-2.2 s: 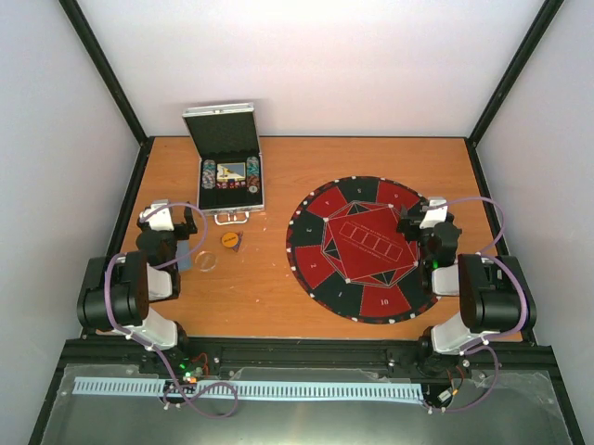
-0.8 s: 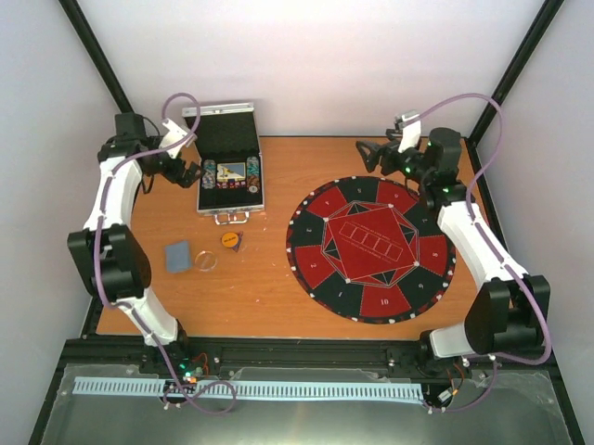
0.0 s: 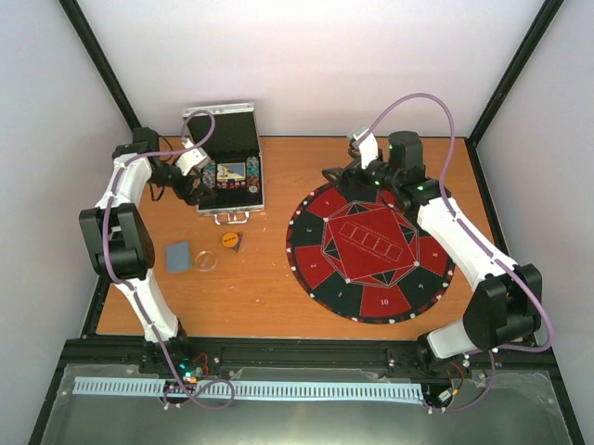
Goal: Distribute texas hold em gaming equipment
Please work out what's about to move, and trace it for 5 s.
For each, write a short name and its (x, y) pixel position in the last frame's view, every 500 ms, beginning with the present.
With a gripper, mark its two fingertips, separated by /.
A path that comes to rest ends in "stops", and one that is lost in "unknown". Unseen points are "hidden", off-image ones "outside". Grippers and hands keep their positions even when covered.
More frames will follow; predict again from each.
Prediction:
clear round dealer button: (206, 261) (204, 266) (202, 271) (202, 271) hidden hidden hidden (220, 210) (232, 198) (241, 190) (246, 185)
robot's left gripper: (202, 177)/(216, 196) (215, 225)/(229, 243) (203, 253)/(221, 271) (201, 262)/(216, 286) (199, 260)/(210, 285) (197, 260)/(205, 283) (199, 264)/(206, 280) (211, 202)/(220, 220) (228, 185)/(237, 204) (233, 181)/(242, 199) (232, 178)/(242, 196)
robot's right gripper: (323, 172)/(349, 152) (322, 175)/(347, 155) (317, 180)/(342, 160) (317, 178)/(342, 158) (316, 179)/(341, 158) (316, 180)/(340, 158) (317, 179)/(343, 158) (287, 164)/(304, 162) (246, 176)/(256, 178) (237, 184)/(244, 187) (241, 182)/(242, 183)

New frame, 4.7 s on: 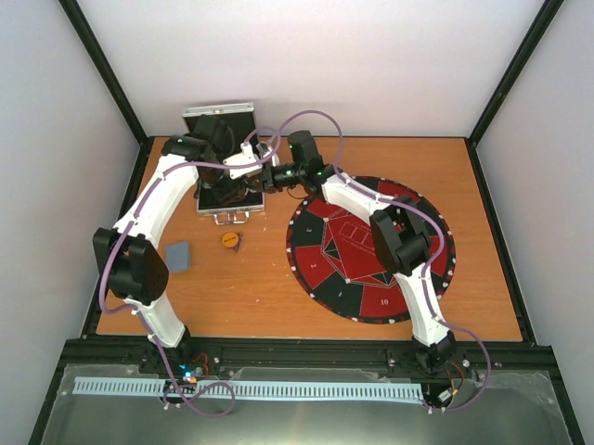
clear round dealer button: (244, 187) (248, 184) (262, 183) (305, 181) (348, 179) (389, 183) (395, 187) (391, 185) (387, 189) stops
robot's left gripper: (233, 180)/(243, 198) (235, 173)/(244, 192) (219, 152)/(229, 186) (213, 152)/(224, 187) (201, 158)/(224, 182) (189, 148)/(217, 163) (187, 145)/(215, 159) (183, 145)/(212, 159) (182, 146)/(211, 160) (198, 181)/(221, 194) (224, 219)/(240, 230)
robot's right gripper: (237, 184)/(242, 186) (245, 179)/(246, 180) (262, 177)/(263, 177) (297, 166)/(299, 166) (355, 167)/(357, 168) (400, 183)/(401, 184) (404, 192)/(405, 194) (395, 181)/(396, 183) (390, 182)/(402, 193) (386, 163)/(414, 173) (379, 167)/(408, 175)

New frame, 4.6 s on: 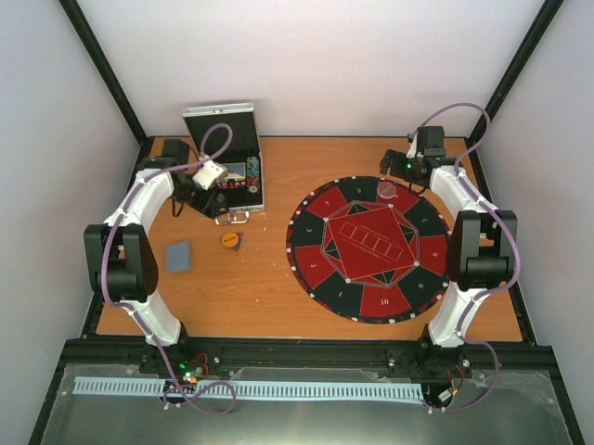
orange big blind button: (229, 240) (229, 240) (229, 240) (229, 240) (229, 240) (229, 240) (228, 239) (226, 232) (230, 211) (240, 181) (240, 181)
robot's left gripper: (209, 200)/(229, 212) (223, 226)/(239, 237) (222, 229)/(236, 239) (221, 228)/(237, 240) (222, 233)/(238, 244) (222, 238)/(235, 246) (222, 237)/(233, 245) (217, 235)/(228, 242) (223, 198)/(234, 205) (233, 181)/(243, 189) (234, 182)/(244, 190)
robot's right gripper: (382, 164)/(411, 174) (379, 168)/(408, 175) (376, 168)/(405, 176) (372, 171)/(399, 178) (369, 170)/(395, 178) (370, 170)/(396, 178) (371, 170)/(397, 178) (371, 170)/(398, 179) (327, 168)/(347, 173) (259, 176)/(270, 181) (247, 174)/(254, 178)

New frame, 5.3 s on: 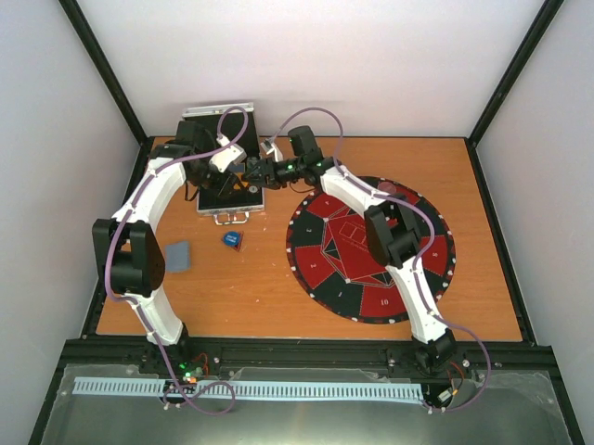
orange big blind button: (240, 181) (242, 182) (301, 194) (305, 235) (295, 261) (296, 266) (296, 265) (303, 258) (335, 229) (365, 212) (375, 210)
robot's left gripper: (234, 182)/(244, 190) (229, 178)/(248, 193) (207, 174)/(231, 188) (205, 174)/(230, 187) (204, 177)/(229, 189) (204, 177)/(229, 190) (207, 186)/(230, 198) (221, 221)/(240, 233) (220, 229)/(238, 240) (222, 231)/(237, 242) (225, 233)/(237, 241)
robot's right gripper: (242, 179)/(248, 183) (244, 182)/(245, 182) (303, 192)/(303, 192) (310, 235)/(311, 235) (297, 258)/(298, 258) (298, 263)/(299, 263) (298, 263)/(299, 263) (300, 258)/(301, 258) (321, 226)/(322, 226) (376, 210)/(377, 210) (378, 208)/(379, 208)

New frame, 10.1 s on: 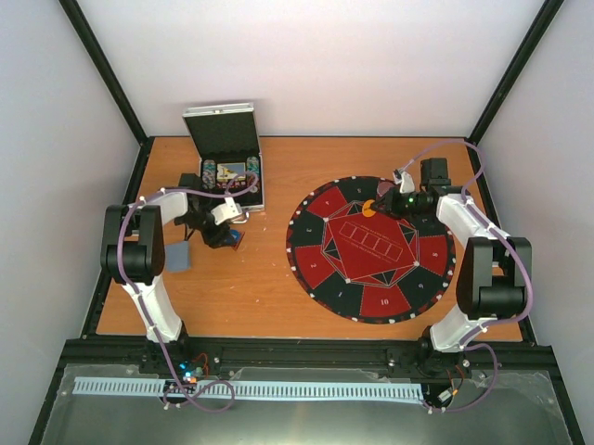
blue small blind button: (231, 237) (230, 235) (229, 235) (229, 235) (229, 235) (229, 236) (233, 246) (236, 255) stops
black and red triangular marker: (236, 240) (235, 239) (234, 238) (234, 238) (234, 238) (234, 238) (236, 248) (238, 253) (238, 253) (239, 251) (240, 246)
robot's left gripper: (229, 230)/(235, 244) (230, 229)/(235, 241) (227, 226)/(231, 236) (227, 215)/(233, 226) (226, 225)/(233, 241) (228, 231)/(233, 242) (230, 241)/(235, 251) (229, 235)/(235, 245) (229, 240)/(240, 261) (229, 240)/(239, 258) (227, 236)/(235, 249)

